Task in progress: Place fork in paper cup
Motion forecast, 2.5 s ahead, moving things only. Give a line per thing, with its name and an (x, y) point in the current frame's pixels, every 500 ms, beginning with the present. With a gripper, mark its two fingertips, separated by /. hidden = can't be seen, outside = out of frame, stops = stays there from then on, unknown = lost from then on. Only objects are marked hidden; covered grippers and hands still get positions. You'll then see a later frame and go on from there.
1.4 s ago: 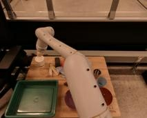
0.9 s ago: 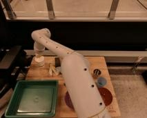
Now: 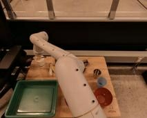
white paper cup: (40, 62) (41, 61) (43, 60) (43, 61) (44, 63) (45, 65)
metal fork: (34, 59) (34, 62) (34, 65) (35, 68) (36, 70) (36, 73)
robot's right gripper: (40, 63)/(37, 55) (41, 64)/(38, 54) (43, 63)/(41, 53) (48, 57)/(48, 47) (48, 54)/(48, 45) (41, 53)/(40, 50)

